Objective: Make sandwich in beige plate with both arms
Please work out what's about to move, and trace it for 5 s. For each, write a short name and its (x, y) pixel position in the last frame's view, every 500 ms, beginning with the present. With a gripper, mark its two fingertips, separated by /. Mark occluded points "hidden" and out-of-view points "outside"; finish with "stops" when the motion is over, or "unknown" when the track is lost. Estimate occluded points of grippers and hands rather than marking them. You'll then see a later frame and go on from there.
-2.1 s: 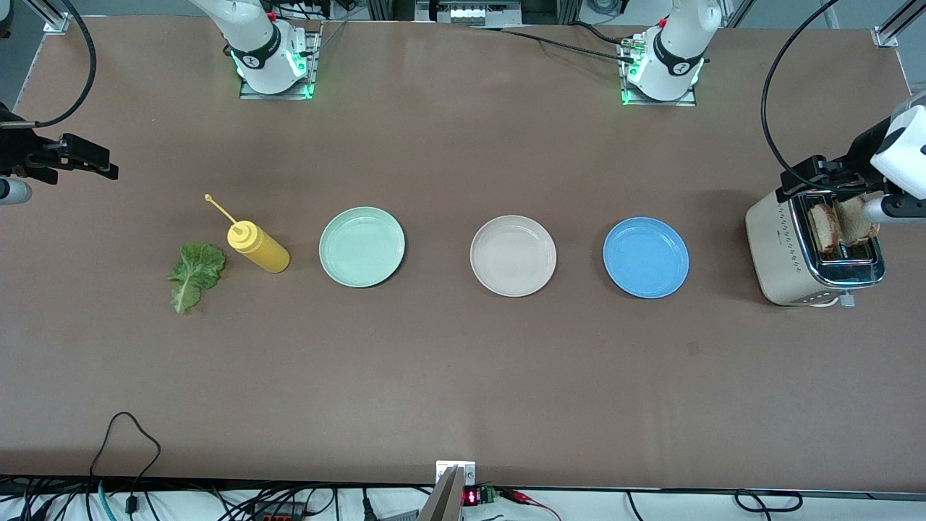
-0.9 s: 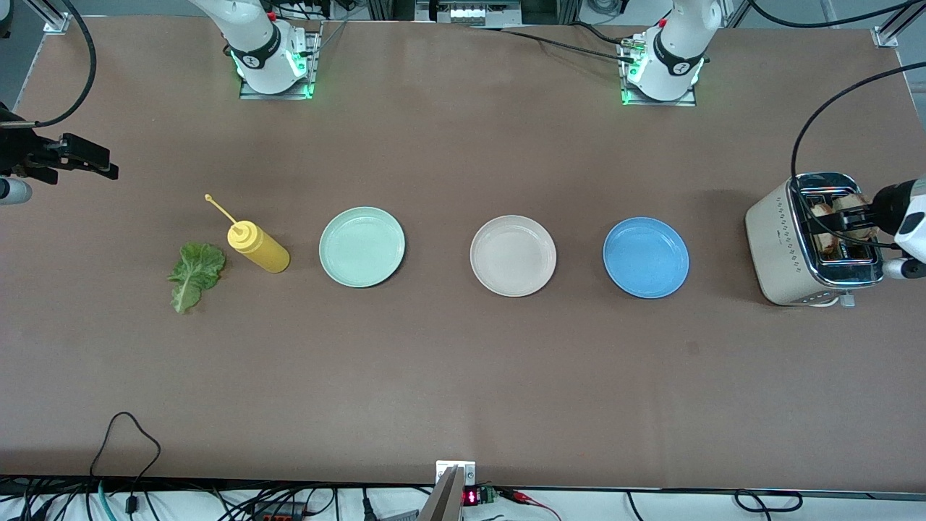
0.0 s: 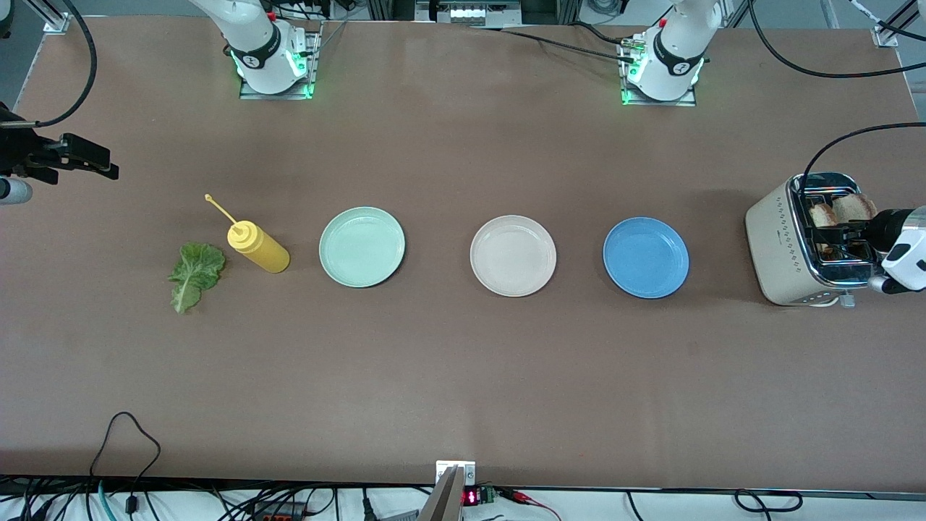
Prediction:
bread slice: (819, 232) (819, 232) (822, 232) (824, 232) (835, 219) (778, 201) (638, 200) (558, 218) (539, 231) (520, 244) (510, 250)
robot's left gripper: (807, 232)/(848, 226) (806, 219)/(825, 217) (814, 217)/(823, 216) (826, 220)/(830, 219) (859, 194)/(863, 194) (807, 169)/(811, 171) (654, 184)/(657, 186) (554, 200)/(558, 201) (525, 220)/(528, 221) (516, 229)/(519, 229) (515, 232)/(518, 232)
robot's right gripper: (58, 179)/(114, 174) (58, 179)/(114, 174) (58, 178)/(113, 174) (56, 177)/(112, 173) (52, 175)/(107, 172) (54, 178)/(108, 175) (64, 185)/(117, 182) (74, 194)/(124, 191) (79, 198)/(127, 189) (105, 205)/(144, 191) (110, 207)/(148, 193)

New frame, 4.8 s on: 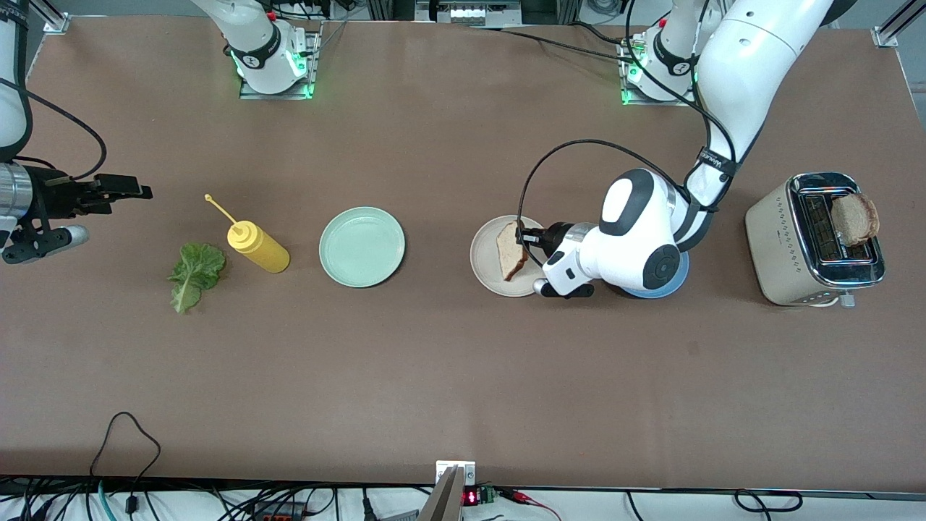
robot's left gripper: (516, 231)/(518, 231) (514, 232)/(516, 232) (505, 229)/(508, 229) (506, 231)/(508, 231) (516, 239)/(518, 239) (527, 242)/(530, 242) (531, 248)/(548, 247) (560, 251)/(591, 249) (643, 260)/(681, 259) (703, 259)/(749, 258) (760, 265)/(813, 260)
robot's right gripper: (111, 208)/(148, 193) (113, 209)/(150, 195) (121, 214)/(155, 195) (137, 225)/(159, 194) (157, 234)/(173, 201) (157, 235)/(173, 202) (162, 236)/(177, 203) (159, 237)/(174, 204) (155, 240)/(172, 207) (142, 240)/(161, 207) (136, 239)/(156, 206)

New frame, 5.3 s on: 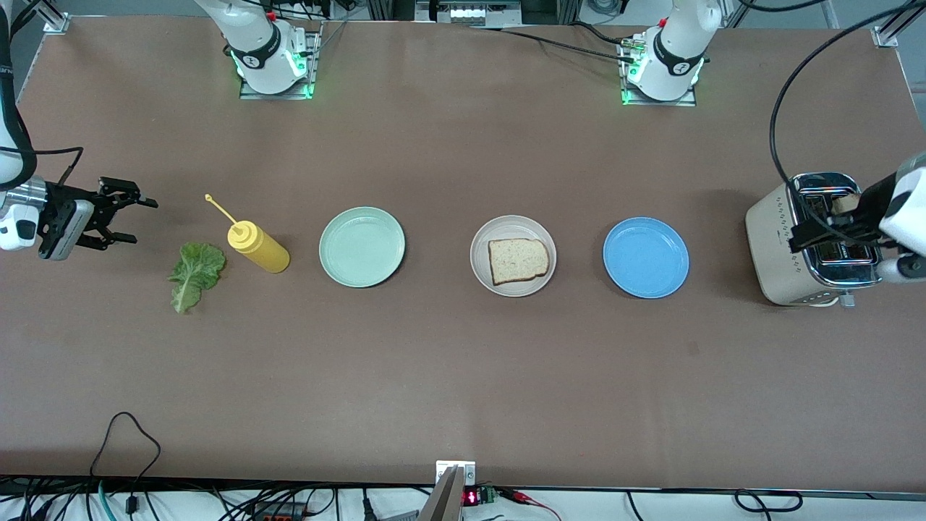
robot's left gripper: (791, 248)/(849, 243) (787, 238)/(844, 236) (791, 237)/(849, 234) (808, 243)/(867, 239) (811, 243)/(872, 239) (812, 245)/(872, 241) stops
robot's right gripper: (135, 238)/(155, 206) (146, 232)/(162, 199) (178, 244)/(189, 208) (206, 261)/(217, 224) (229, 266)/(239, 228) (242, 261)/(249, 224) (246, 261)/(253, 224) (254, 264)/(261, 227) (259, 266)/(267, 230) (264, 265)/(270, 240) (263, 270)/(268, 248)

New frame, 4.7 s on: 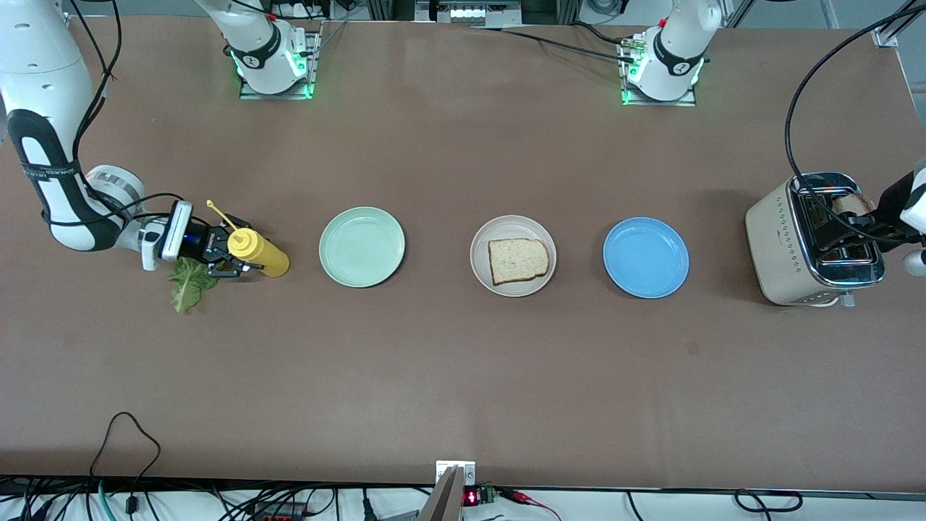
yellow squeeze bottle: (258, 252) (262, 259) (303, 259) (343, 259) (379, 259) (353, 265) (313, 264) (311, 253) (353, 238) (404, 225) (431, 222)
robot's left gripper: (817, 253)/(876, 248) (803, 243)/(859, 239) (792, 230)/(848, 227) (782, 210)/(838, 208) (781, 208)/(837, 207) (781, 208)/(837, 207) (781, 208)/(837, 207) (781, 208)/(837, 207) (789, 209)/(845, 206) (807, 210)/(857, 205) (805, 211)/(855, 205)
robot's right gripper: (264, 266)/(269, 243) (262, 274)/(267, 252) (277, 284)/(284, 261) (321, 287)/(332, 264) (377, 274)/(391, 253) (351, 283)/(364, 262) (306, 279)/(316, 255) (297, 265)/(308, 241) (340, 241)/(354, 220) (385, 233)/(397, 213) (423, 234)/(433, 215)

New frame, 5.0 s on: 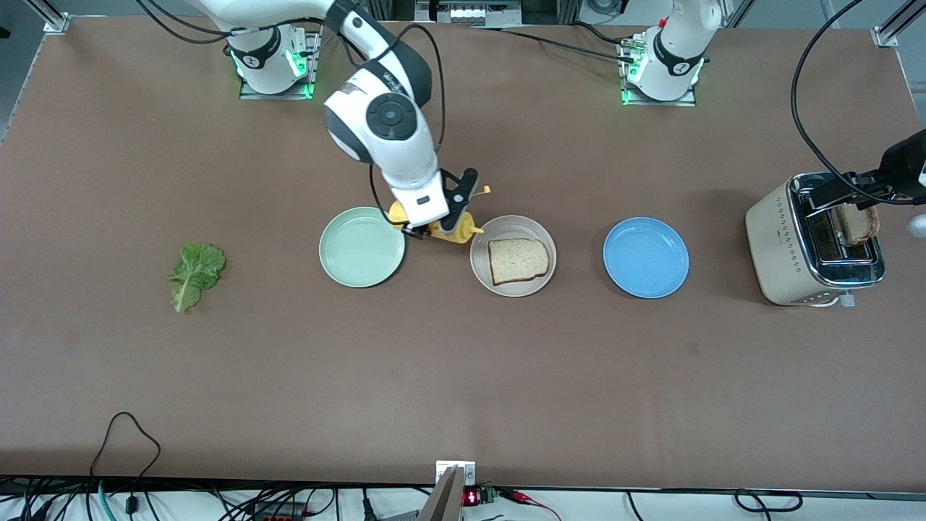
yellow squeeze bottle: (433, 221) (454, 229) (450, 237) (456, 246) (450, 253) (401, 272) (312, 265) (252, 255) (250, 247) (258, 246) (266, 246)
robot's left gripper: (805, 211)/(854, 205) (773, 209)/(830, 209) (784, 211)/(840, 209) (784, 211)/(840, 209) (779, 208)/(837, 207) (778, 203)/(836, 203) (778, 199)/(836, 198) (779, 199)/(836, 198) (780, 199)/(837, 198) (779, 199)/(837, 198) (786, 201)/(843, 199)
robot's right gripper: (425, 234)/(435, 215) (448, 241)/(457, 223) (443, 250)/(452, 232) (449, 258)/(458, 241) (442, 266)/(452, 249) (377, 278)/(391, 259) (290, 273)/(300, 250) (252, 265)/(258, 242) (259, 258)/(263, 236) (264, 258)/(268, 237) (273, 258)/(276, 239)

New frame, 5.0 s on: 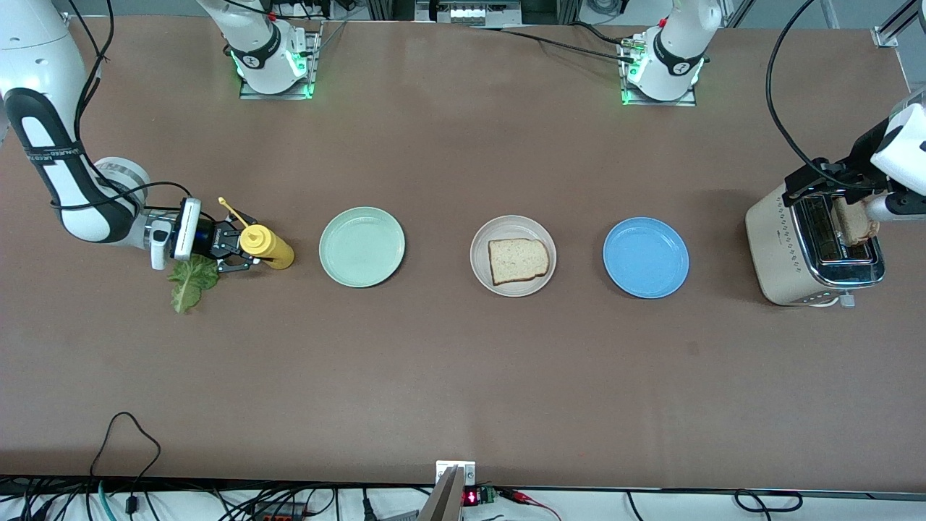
robot's right gripper: (273, 258)/(276, 239) (273, 258)/(276, 239) (270, 263)/(275, 234) (265, 267)/(272, 229) (262, 268)/(269, 230) (252, 266)/(260, 229) (245, 260)/(252, 223) (216, 249)/(222, 212) (168, 245)/(177, 205) (122, 240)/(141, 210) (103, 219)/(139, 210)

